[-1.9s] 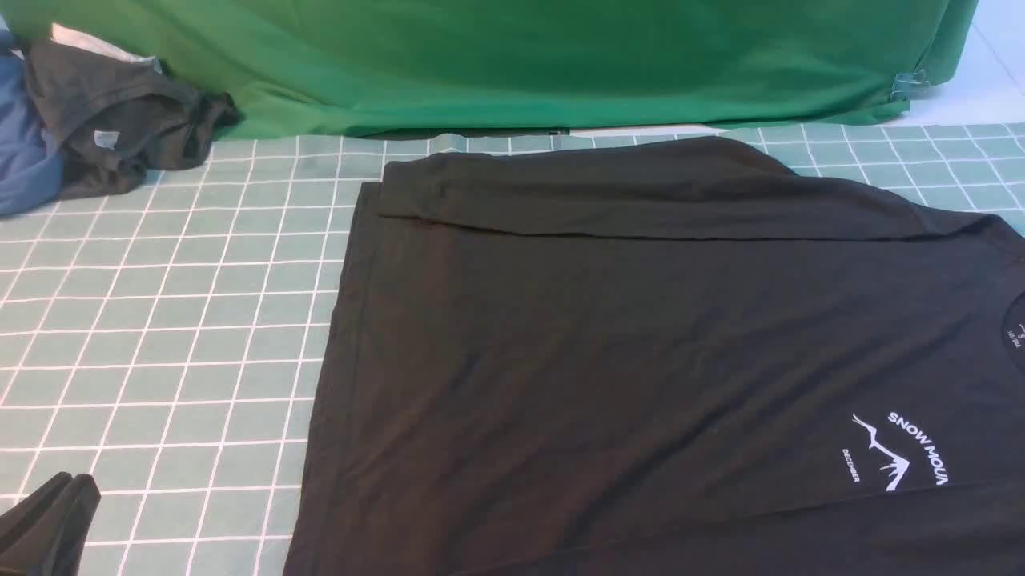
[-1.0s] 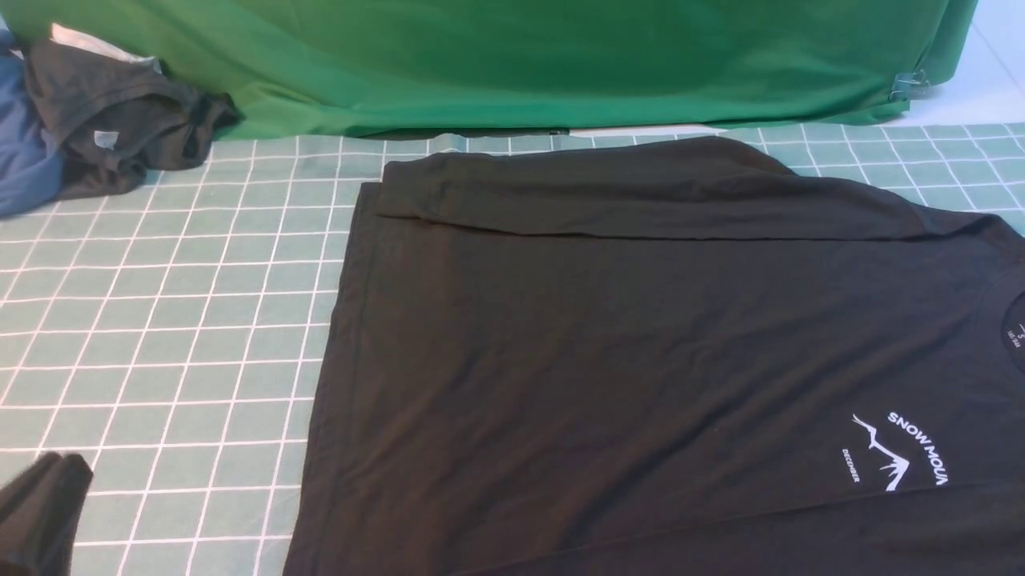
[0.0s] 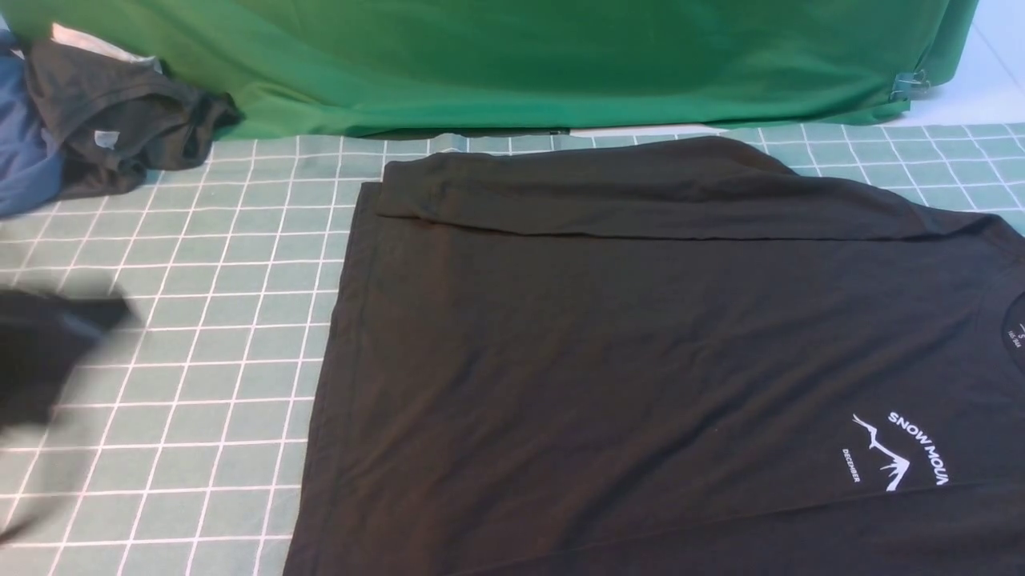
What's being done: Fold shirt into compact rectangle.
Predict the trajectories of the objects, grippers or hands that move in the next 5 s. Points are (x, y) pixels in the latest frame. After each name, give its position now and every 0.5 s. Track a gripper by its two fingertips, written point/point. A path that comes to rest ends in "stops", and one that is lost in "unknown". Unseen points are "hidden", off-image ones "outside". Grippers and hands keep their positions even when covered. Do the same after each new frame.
robot's left gripper: (116, 315)/(118, 315) (283, 562)/(284, 562) outside outside outside (343, 546)/(345, 547) (327, 374)/(329, 375) (274, 314)/(276, 315) (279, 313)/(305, 326) (269, 253)/(325, 272) (342, 172)/(343, 171)
robot's right gripper: outside outside (927, 427)/(930, 424) (909, 429)/(912, 426) (908, 429)/(912, 426) (893, 412)/(897, 409) stops

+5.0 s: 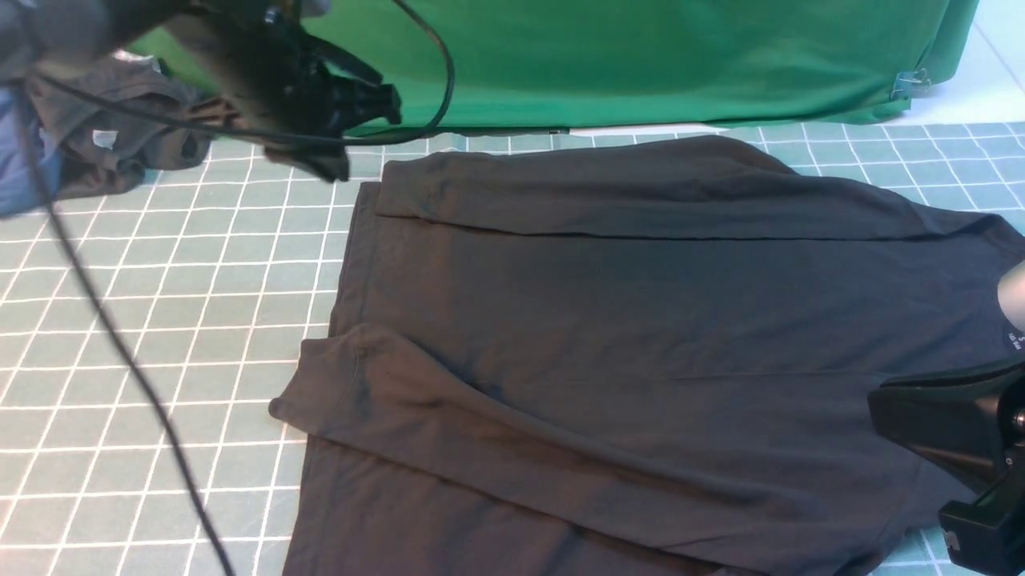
robot's left gripper: (342, 172)/(343, 171) (369, 186)/(401, 187) (380, 200)/(416, 201) (402, 198)/(404, 198) (395, 194)/(398, 195) (364, 162)/(367, 162) (353, 186)/(357, 187) (334, 248)/(337, 249) (328, 335)/(332, 336) (311, 341)/(360, 346) (272, 510)/(314, 514)
robot's right gripper: (889, 410)/(895, 406) (887, 416)/(893, 412) (890, 420)/(896, 416) (898, 428)/(904, 424) (899, 430)/(905, 426) (933, 424)/(939, 420) outside outside outside outside (997, 438)/(998, 437)

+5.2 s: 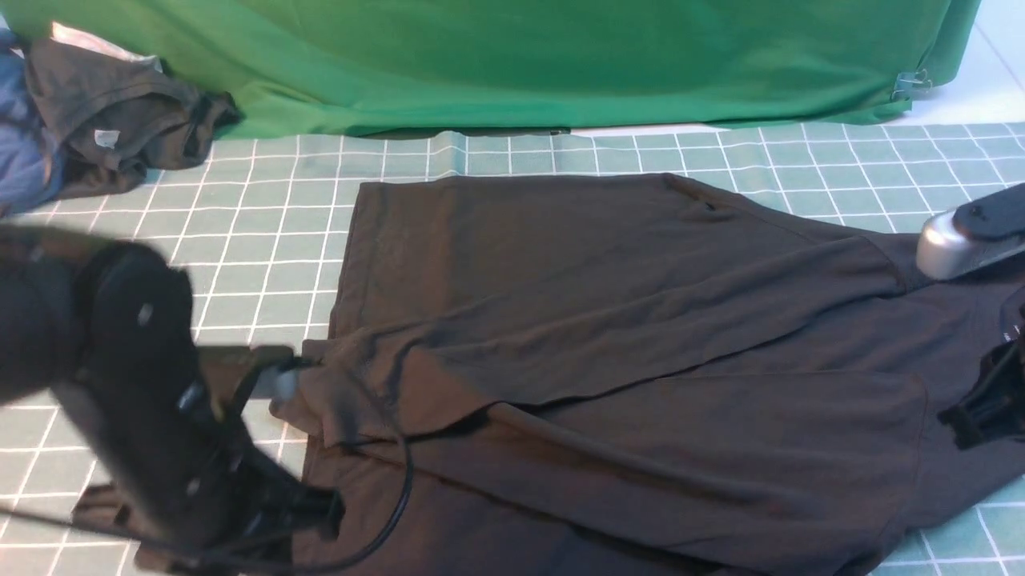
dark long-sleeve shirt: (663, 400) (663, 400) (663, 400) (663, 400) (663, 400) (663, 400) (651, 407) (641, 413) (641, 412) (641, 394) (643, 339)
robot's left gripper: (244, 574)/outside outside outside outside outside outside outside outside outside (261, 480)/(262, 480) (244, 313)/(246, 313)
robot's right gripper: (978, 429)/(980, 428) (987, 421)/(989, 421) (979, 410)/(980, 410) (975, 403)/(977, 402) (974, 402)/(977, 401) (983, 421)/(985, 420) (991, 506)/(1005, 498) outside/(868, 570) outside/(835, 574) (824, 555)/(826, 552) (845, 385)/(848, 383)

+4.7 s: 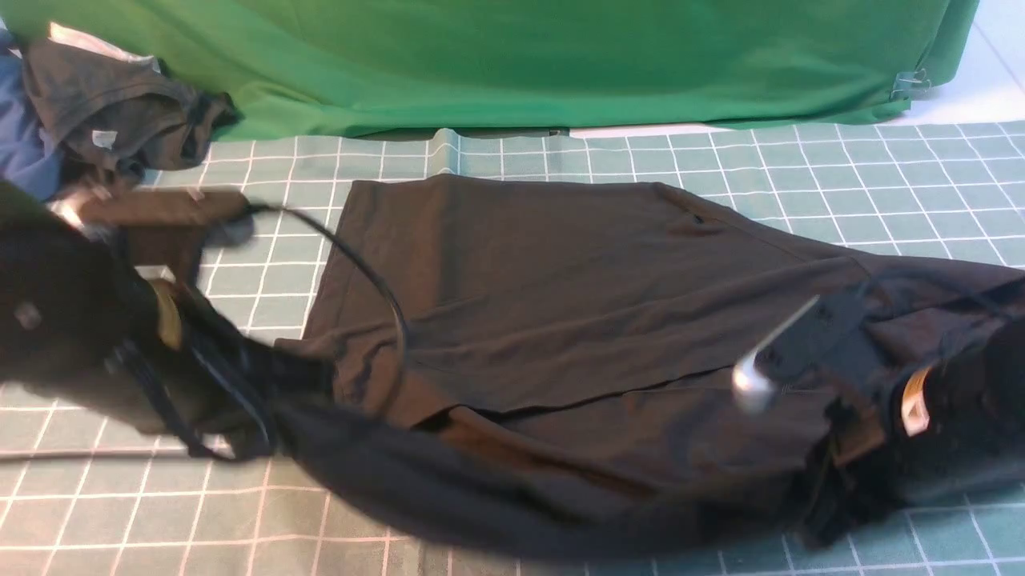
dark long-sleeve shirt: (641, 368) (644, 320) (638, 288) (637, 272) stops
robot's left gripper: (248, 413)/(250, 413) (257, 265)/(258, 265) (308, 153)/(309, 153) (323, 156)/(324, 155) (297, 130)/(331, 120) (412, 159)/(412, 159) (480, 220)/(480, 220) (387, 153)/(388, 153) (286, 244)/(287, 244) (266, 286)/(331, 276) (320, 321)/(342, 317)
robot's right gripper: (815, 506)/(818, 503) (843, 329)/(846, 327) (804, 209)/(807, 207) (751, 200)/(754, 199) (732, 153)/(763, 137) (746, 137)/(749, 136) (746, 158)/(748, 157) (752, 175)/(754, 174) (854, 141)/(857, 140) (886, 181)/(889, 179) (931, 197)/(933, 195)

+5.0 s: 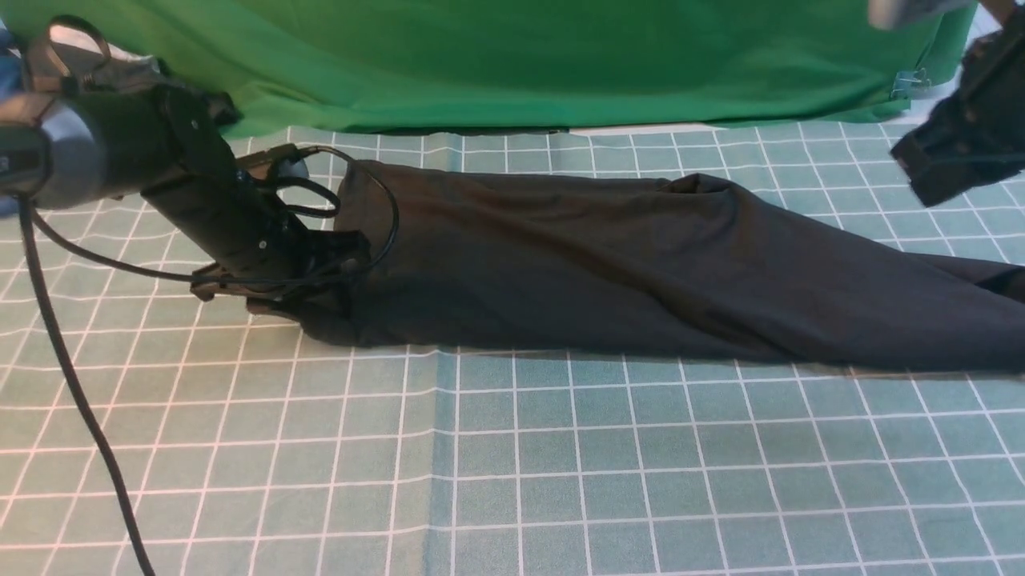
dark long-sleeve shirt: (644, 270) (627, 280) (610, 290) (587, 332) (553, 475) (553, 493) (553, 492) stops
robot's left gripper: (320, 321)/(342, 317) (288, 307)/(298, 307) (274, 297)/(284, 297) (214, 292)/(226, 292) (113, 535)/(128, 534) (55, 547)/(109, 542) (113, 498)/(168, 485) outside stops
robot's right gripper: (931, 197)/(933, 195) outside (971, 340)/outside (1014, 357)/(1018, 358) outside outside (944, 534)/(1008, 502) (946, 558)/(973, 541) (969, 487)/(973, 484) (992, 508)/outside (1014, 453)/outside

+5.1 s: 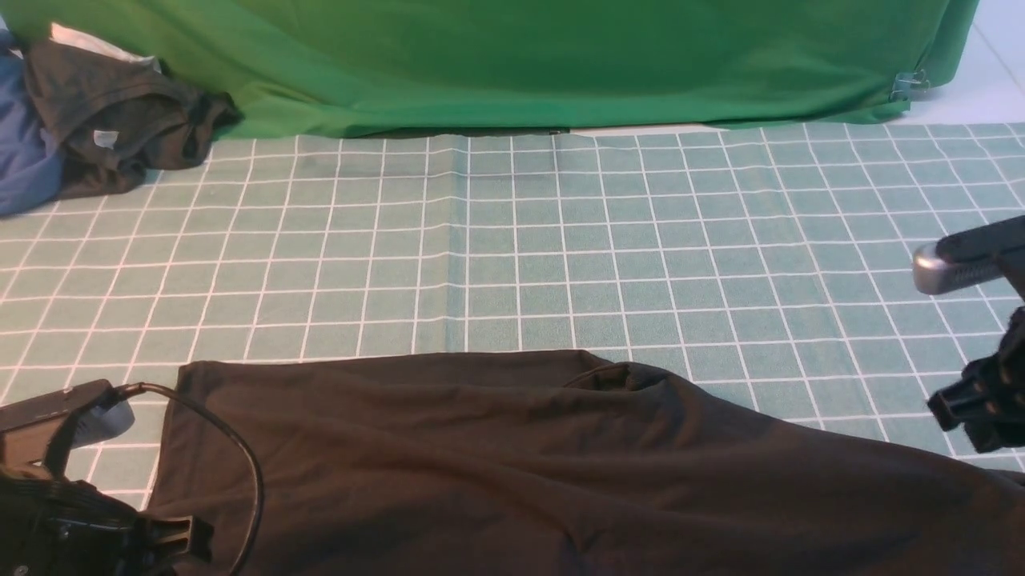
dark long-sleeve shirt: (561, 490) (561, 490) (561, 490) (561, 490) (569, 489) (580, 487) (586, 486) stops
robot's right gripper: (990, 445)/outside (963, 494)/(966, 493) outside outside outside outside outside (922, 395)/(924, 395) (643, 360)/(675, 335) (631, 412)/(653, 379) (631, 360)/(634, 355)

